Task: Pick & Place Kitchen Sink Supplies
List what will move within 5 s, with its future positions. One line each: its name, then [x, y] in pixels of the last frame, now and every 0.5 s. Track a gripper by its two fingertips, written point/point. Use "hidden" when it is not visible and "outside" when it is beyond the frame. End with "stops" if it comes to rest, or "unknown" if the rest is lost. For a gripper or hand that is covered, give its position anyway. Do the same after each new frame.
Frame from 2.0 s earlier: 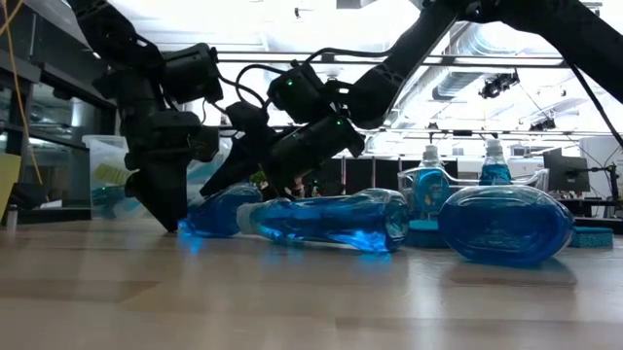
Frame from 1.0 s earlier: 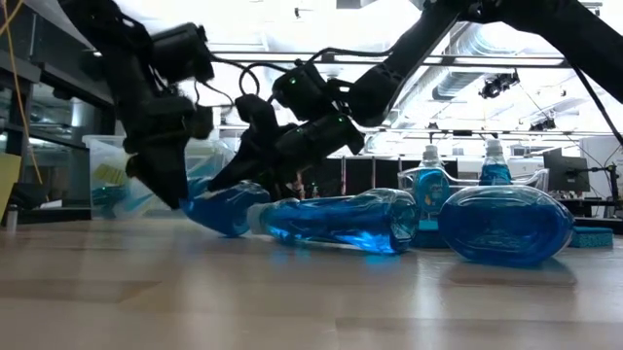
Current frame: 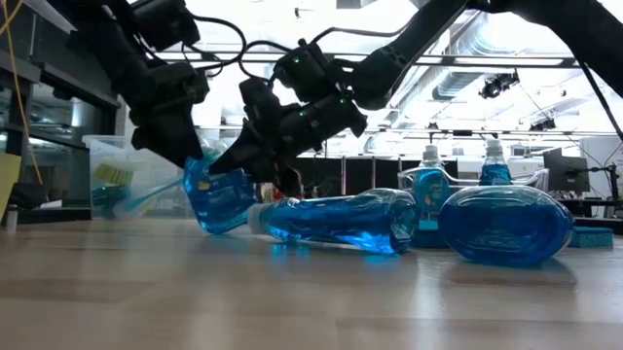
blue dish soap bottle: [216, 189] [207, 181] [197, 174] [190, 168] [192, 168] [203, 169] [238, 150] [283, 124] [330, 105] [406, 101] [436, 126]
robot's left gripper: [197, 165]/[205, 154] [212, 154]/[218, 139] [221, 139]/[222, 120] [231, 127]/[231, 107] [240, 88]/[241, 74] [199, 63]/[201, 51] [168, 79]/[170, 67] [170, 102]/[169, 88] [156, 128]/[152, 113] [156, 112]/[149, 94] [156, 111]/[149, 92]
robot's right gripper: [208, 168]/[212, 176] [205, 160]/[208, 169] [203, 160]/[205, 167] [192, 166]/[194, 167] [191, 160]/[196, 160] [204, 166]/[209, 166] [233, 145]/[237, 144] [276, 117]/[280, 116] [323, 102]/[327, 101] [400, 98]/[406, 98] [431, 120]/[438, 120]

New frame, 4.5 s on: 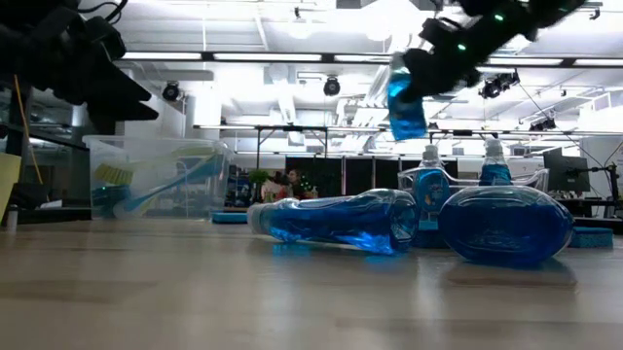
blue dish soap bottle: [406, 101] [436, 126] [441, 146] [439, 157] [436, 168] [435, 176] [435, 176] [435, 176] [435, 177] [436, 178] [441, 181]
robot's right gripper: [400, 98]/[406, 98] [431, 120]/[438, 120] [437, 133]/[444, 134] [427, 153]/[434, 154] [421, 168]/[428, 168] [422, 171]/[429, 171] [419, 172]/[431, 172] [417, 170]/[431, 171] [418, 166]/[432, 167] stops

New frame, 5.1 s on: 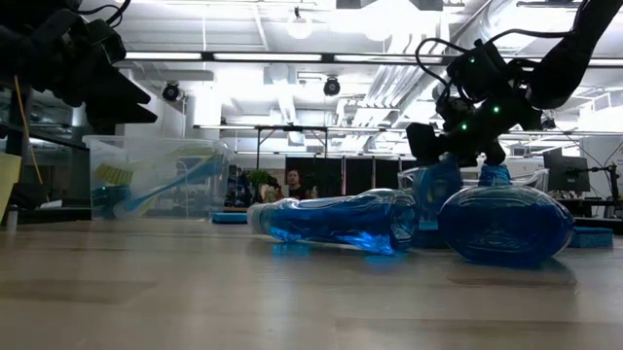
robot's left gripper: [155, 115]/[149, 97] [154, 116]/[148, 98] [154, 116]/[148, 98] [154, 116]/[148, 98] [158, 110]/[151, 90] [184, 127]/[176, 106] [205, 151]/[195, 125] [227, 166]/[220, 140] [234, 194]/[232, 173] [231, 203]/[230, 181] [231, 202]/[230, 180]
robot's right gripper: [415, 165]/[433, 167] [416, 165]/[434, 167] [423, 146]/[441, 148] [439, 110]/[457, 115] [419, 69]/[429, 82] [393, 87]/[398, 100] [394, 133]/[394, 147] [394, 175]/[393, 190] [393, 165]/[386, 186] [380, 137]/[374, 161] [359, 146]/[362, 167]

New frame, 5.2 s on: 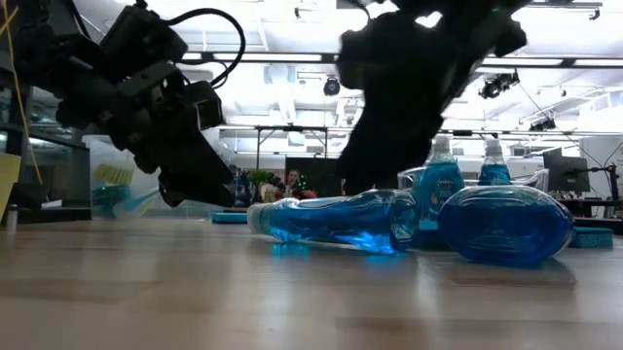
blue dish soap bottle: [338, 221] [339, 221] [311, 222] [285, 220] [281, 219] [281, 219] [281, 219] [282, 218] [283, 215] [286, 212] [289, 209]
robot's left gripper: [233, 198]/[231, 175] [235, 195]/[231, 170] [227, 190]/[222, 158] [232, 193]/[229, 164] [223, 207]/[221, 181] [230, 204]/[223, 186] [233, 209]/[214, 195] [237, 241]/[223, 237] [224, 246]/[219, 245] [226, 239]/[219, 238] [232, 212]/[224, 212]
robot's right gripper: [340, 176]/[347, 192] [348, 199]/[359, 215] [339, 232]/[349, 248] [325, 238]/[338, 243] [326, 237]/[339, 240] [318, 233]/[331, 237] [318, 233]/[331, 237] [317, 233]/[330, 236] [319, 234]/[332, 237] [316, 199]/[327, 205] [329, 165]/[338, 171]

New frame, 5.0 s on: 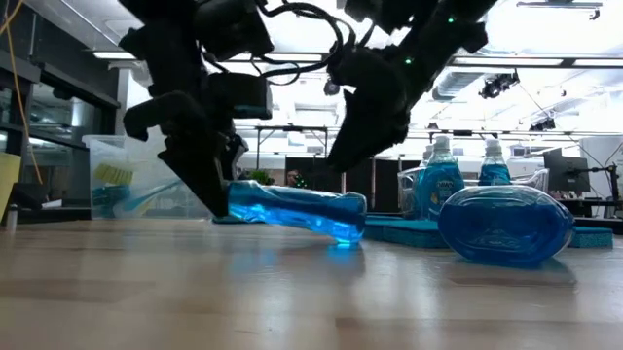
blue dish soap bottle: [289, 209] [311, 178] [320, 159] [330, 140] [338, 124] [339, 119] [329, 128] [327, 118] [351, 86] [379, 53] [380, 20]
robot's left gripper: [232, 212]/[224, 212] [255, 178]/[249, 177] [293, 139]/[292, 137] [295, 136]/[295, 134] [295, 135]/[294, 132] [292, 133]/[287, 128] [250, 87]/[245, 84] [234, 113]/[228, 116] [208, 106]/[206, 108] [258, 63]/[255, 49] [301, 43]/[298, 25]
robot's right gripper: [329, 165]/[338, 171] [348, 135]/[350, 125] [365, 138]/[370, 108] [357, 150]/[361, 116] [343, 137]/[348, 110] [345, 126]/[350, 111] [329, 145]/[338, 137] [313, 109]/[324, 106] [344, 103]/[354, 101] [378, 48]/[378, 57] outside/[372, 11]

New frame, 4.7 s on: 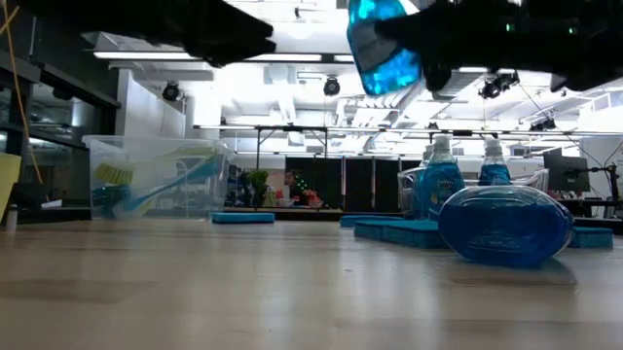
blue dish soap bottle: [382, 32] [379, 12] [376, 14] [377, 13] [377, 15] [377, 15] [376, 16] [375, 20] [374, 26] [373, 38] [371, 64]
robot's left gripper: [277, 45]/[274, 28] [309, 27]/[304, 6] [341, 25]/[335, 4] [359, 2]/outside outside outside outside outside outside [390, 15]/[387, 4] [388, 50]/[388, 42]
robot's right gripper: [376, 25]/[375, 36] outside/[371, 11] [372, 3]/[369, 16] [373, 1]/[369, 14] [373, 5]/[368, 18] [373, 5]/[368, 18] [373, 4]/[368, 17] [372, 11]/[367, 24] [371, 15]/[366, 28] [373, 22]/[366, 46] [406, 2]/[396, 30]

